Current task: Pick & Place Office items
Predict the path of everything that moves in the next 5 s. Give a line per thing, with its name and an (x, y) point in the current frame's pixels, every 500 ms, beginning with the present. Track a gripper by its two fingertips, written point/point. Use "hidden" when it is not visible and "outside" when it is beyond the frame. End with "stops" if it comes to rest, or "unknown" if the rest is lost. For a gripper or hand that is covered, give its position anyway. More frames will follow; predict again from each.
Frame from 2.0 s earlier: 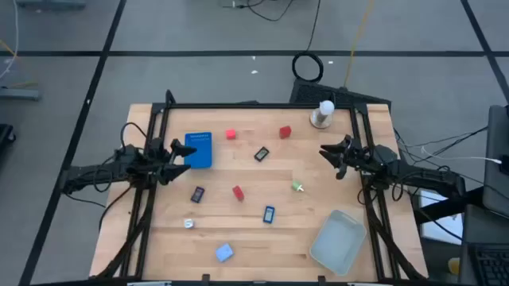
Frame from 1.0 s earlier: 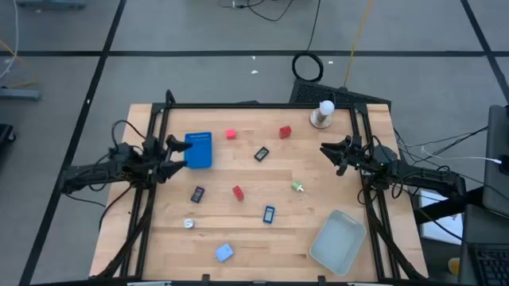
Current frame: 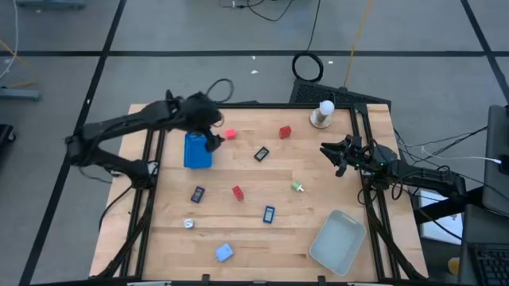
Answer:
robot's left gripper: (216, 122)/(224, 140) (227, 116)/(233, 131) (219, 116)/(226, 132) (226, 121)/(227, 138) (232, 120)/(234, 137) (229, 121)/(231, 138) (226, 129)/(229, 145) (227, 128)/(231, 144) (227, 131)/(231, 146) (229, 137)/(230, 143) (229, 140)/(230, 145)

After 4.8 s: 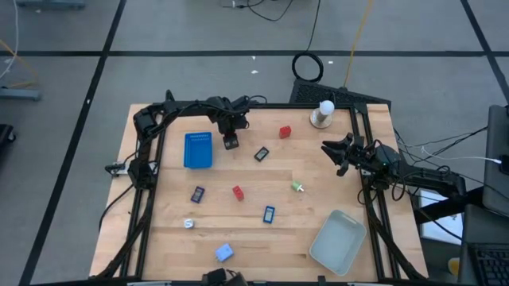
pink charger plug: hidden hidden hidden (281, 128) (293, 130) (294, 130) stops
robot's left gripper: (228, 138)/(230, 143) (235, 141)/(236, 146) (254, 132)/(255, 138) (282, 130)/(282, 136) (294, 132)/(293, 139) (297, 134)/(296, 141) (298, 134)/(297, 141) (299, 133)/(298, 140) (299, 134)/(298, 141) (298, 131)/(297, 139) (298, 129)/(297, 137)
robot's right gripper: (320, 149)/(321, 145) (320, 148)/(322, 144) (321, 149)/(322, 143) (322, 148)/(324, 137) (317, 144)/(319, 134) (311, 135)/(312, 125) (305, 132)/(306, 120) (295, 134)/(295, 122) stops

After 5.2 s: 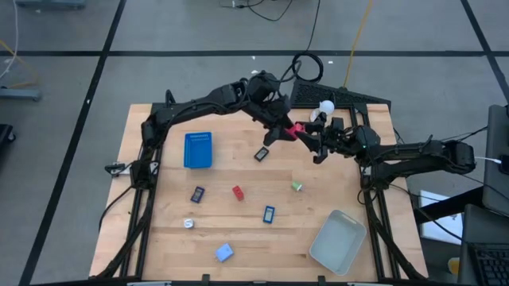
pink charger plug: (297, 130) (298, 138) (302, 160) (310, 191) (324, 212) hidden hidden hidden hidden (332, 238) (332, 238)
robot's left gripper: (294, 129)/(293, 139) (277, 132)/(277, 145) (259, 120)/(261, 133) (251, 121)/(256, 134) (247, 131)/(253, 143) (235, 135)/(243, 147) (229, 128)/(237, 140) (228, 128)/(236, 140) (228, 129)/(236, 140) (221, 132)/(229, 144) (220, 134)/(227, 145)
robot's right gripper: (296, 131)/(296, 124) (301, 132)/(300, 124) (301, 162)/(296, 155) (321, 198)/(312, 194) (335, 220)/(325, 217) (332, 229)/(323, 222) (339, 240)/(331, 233) (341, 234)/(335, 227) (338, 235)/(332, 226) (336, 239)/(328, 227) (324, 216)/(319, 203)

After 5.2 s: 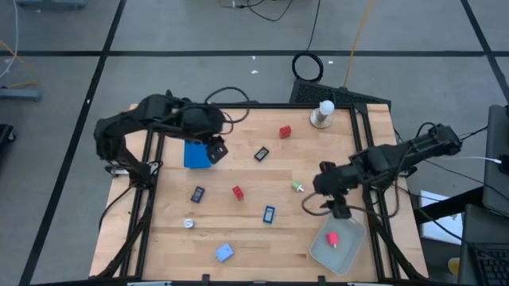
green charger plug: (297, 186) (297, 186) hidden hidden hidden hidden hidden hidden hidden (296, 180) (302, 176)
robot's left gripper: (214, 128)/(222, 140) (198, 108)/(205, 121) (189, 96)/(197, 109) (189, 96)/(197, 108) (189, 96)/(197, 108) (189, 96)/(197, 108) (189, 96)/(197, 108) (189, 96)/(197, 108) (189, 96)/(197, 108) (192, 102)/(199, 114) (199, 99)/(206, 112)
robot's right gripper: (320, 206)/(317, 193) (300, 197)/(302, 186) (291, 186)/(297, 178) (288, 181)/(294, 173) (290, 186)/(296, 177) (293, 188)/(299, 179) (291, 194)/(296, 185) (294, 195)/(299, 187) (293, 195)/(296, 190) (292, 189)/(294, 184) (301, 178)/(301, 172)

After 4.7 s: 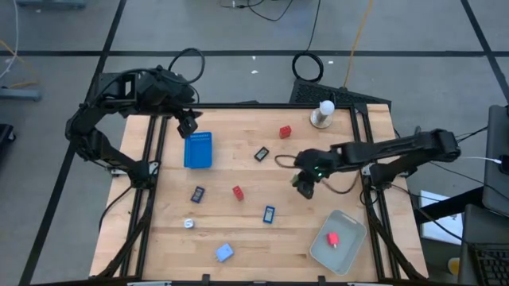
green charger plug: (296, 180) (306, 173) (322, 200) (330, 213) (337, 226) (341, 234) (340, 233) (338, 233) (330, 260) stops
robot's left gripper: (194, 101)/(202, 114) (199, 99)/(207, 111) (202, 96)/(210, 108) (209, 102)/(216, 114) (223, 113)/(230, 126) (230, 121)/(237, 134) (230, 121)/(237, 134) (230, 121)/(236, 134) (230, 121)/(236, 134) (222, 129)/(228, 142) (219, 130)/(224, 143)
robot's right gripper: (293, 183)/(295, 178) (306, 180)/(305, 174) (326, 209)/(321, 204) (345, 232)/(338, 227) (345, 242)/(341, 236) (344, 237)/(342, 232) (343, 236)/(341, 230) (341, 240)/(339, 234) (340, 244)/(336, 237) (334, 244)/(328, 238) (322, 224)/(316, 217)

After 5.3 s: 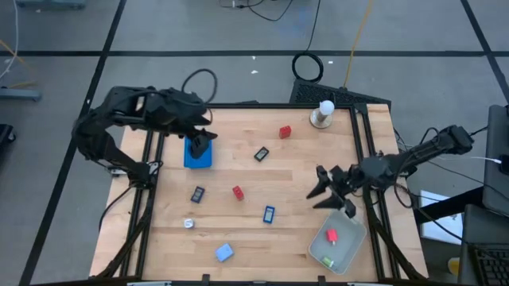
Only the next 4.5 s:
robot's left gripper: (210, 123)/(216, 135) (208, 120)/(216, 130) (209, 127)/(216, 138) (206, 144)/(212, 155) (199, 143)/(206, 155) (199, 139)/(206, 152) (199, 136)/(206, 149) (197, 132)/(206, 143) stops
robot's right gripper: (313, 206)/(307, 197) (308, 192)/(303, 184) (301, 195)/(297, 186) (290, 182)/(288, 173) (284, 166)/(284, 157) (282, 183)/(279, 174) (286, 203)/(280, 195) (268, 216)/(263, 208) (258, 233)/(253, 223) (285, 224)/(273, 213)

